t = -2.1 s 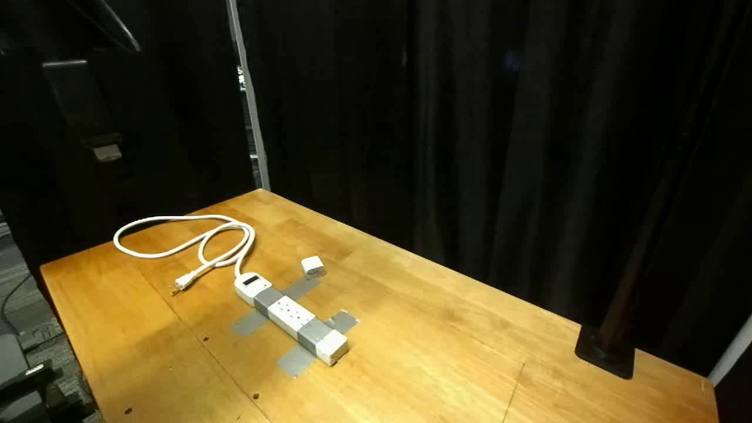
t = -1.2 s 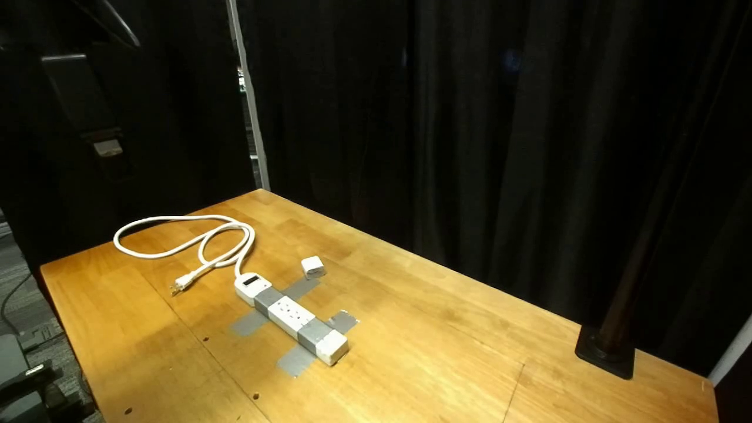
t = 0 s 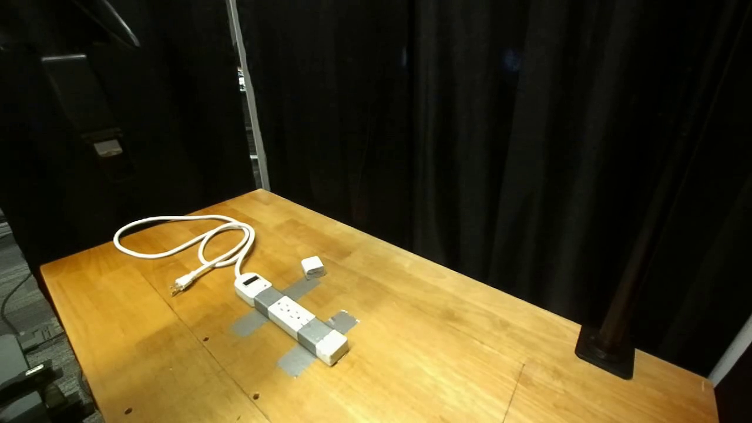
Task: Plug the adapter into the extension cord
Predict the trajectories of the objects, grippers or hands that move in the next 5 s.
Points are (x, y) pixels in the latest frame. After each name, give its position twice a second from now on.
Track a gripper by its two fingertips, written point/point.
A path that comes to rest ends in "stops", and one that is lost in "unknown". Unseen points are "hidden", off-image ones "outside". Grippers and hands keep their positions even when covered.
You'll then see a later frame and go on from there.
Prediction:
gripper: (127, 177)/(122, 163) (127, 177)/(122, 163) (127, 177)/(122, 163) (129, 180)/(113, 158) (141, 180)/(108, 153) (156, 201)/(122, 175) (183, 185)/(151, 160) (231, 149)/(200, 126) (245, 152)/(208, 136) (303, 165)/(257, 159) (345, 179)/(301, 181)

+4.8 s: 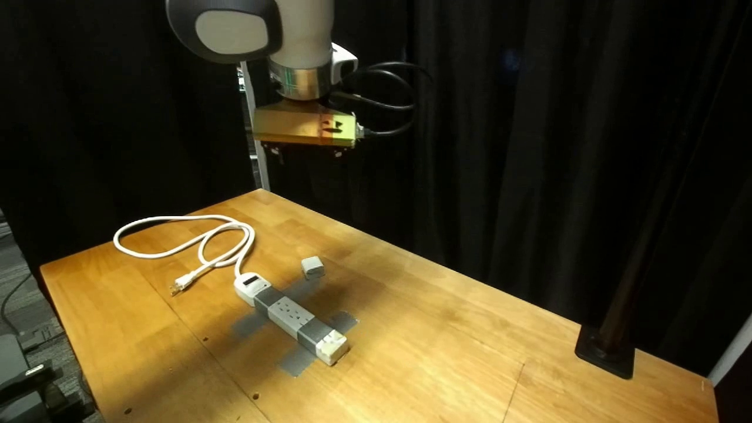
gripper: (333, 166)/(287, 164) (344, 215)/(302, 221) (315, 253)/(279, 268) (334, 254)/(300, 268) (356, 253)/(318, 258) (351, 257)/(313, 258) (341, 264)/(303, 265) (338, 267)/(299, 269) (333, 266)/(295, 268) (324, 271)/(294, 273) (322, 272)/(302, 274)

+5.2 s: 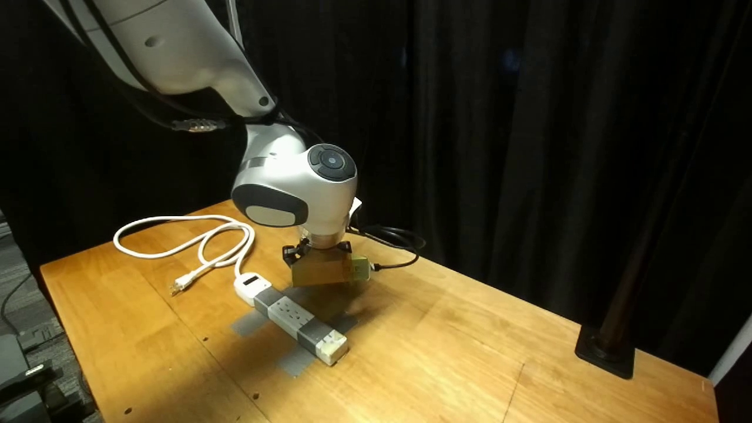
white power adapter: hidden (344, 268) (351, 241) (338, 240) (322, 252) (306, 265) (291, 279) (284, 293) (286, 300) stops
gripper: (323, 272)/(303, 274) (351, 272)/(331, 275) (364, 242)/(342, 249) (350, 239)/(330, 249) (325, 254)/(304, 266) (311, 262)/(290, 277) (305, 274)/(283, 289) (298, 288)/(275, 303) (301, 294)/(279, 310) stops

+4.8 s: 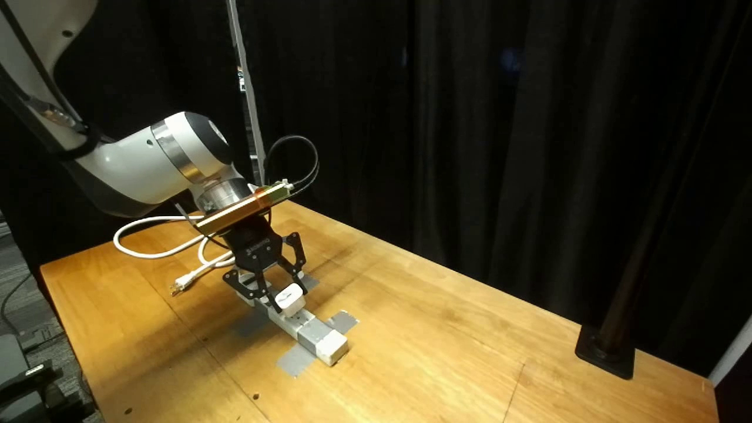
white power adapter: (290, 301) (289, 303) (289, 303) (289, 304) (290, 305) (290, 305) (291, 304) (291, 302) (290, 301) (279, 301) (265, 305)
gripper: (305, 294)/(283, 310) (303, 296)/(282, 312) (304, 296)/(282, 312) (303, 298)/(281, 314) (303, 299)/(282, 315) (304, 299)/(283, 315) (305, 297)/(285, 313) (304, 295)/(285, 311) (304, 295)/(285, 311) (301, 293)/(282, 310) (274, 293)/(254, 309)

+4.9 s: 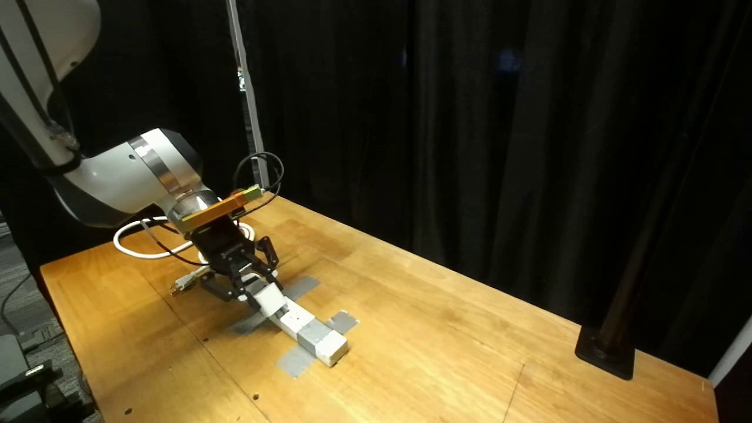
white power adapter: (270, 301) (245, 310) (255, 272) (261, 243) (255, 254) (266, 270) (268, 284) (269, 293) (284, 286) (292, 287) (292, 283)
gripper: (280, 291)/(261, 307) (255, 311)/(233, 326) (274, 271)/(251, 283) (276, 234)/(252, 240) (268, 251)/(243, 256) (279, 267)/(255, 275) (280, 279)/(256, 288) (279, 289)/(257, 298) (294, 281)/(274, 291) (302, 282)/(283, 292) (302, 279)/(283, 289)

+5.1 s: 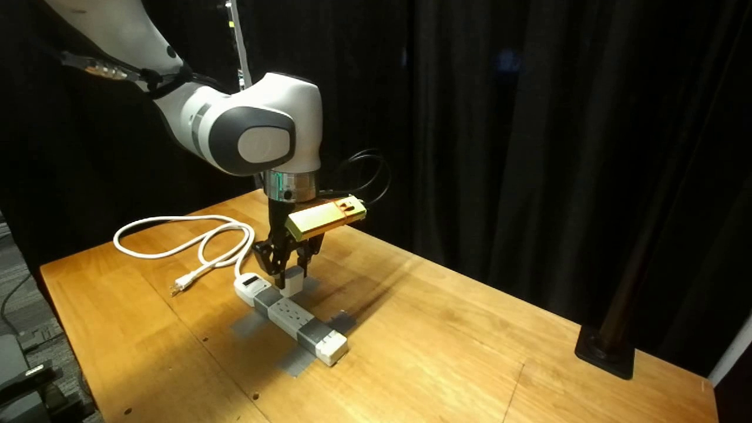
white power adapter: (291, 282) (290, 278) (281, 289) (280, 292) (280, 294) stops
gripper: (301, 278)/(281, 288) (299, 274)/(280, 284) (291, 285)/(270, 295) (288, 287)/(267, 297) (290, 289)/(269, 299) (292, 287)/(272, 298) (293, 287)/(273, 298) (294, 292)/(274, 303) stops

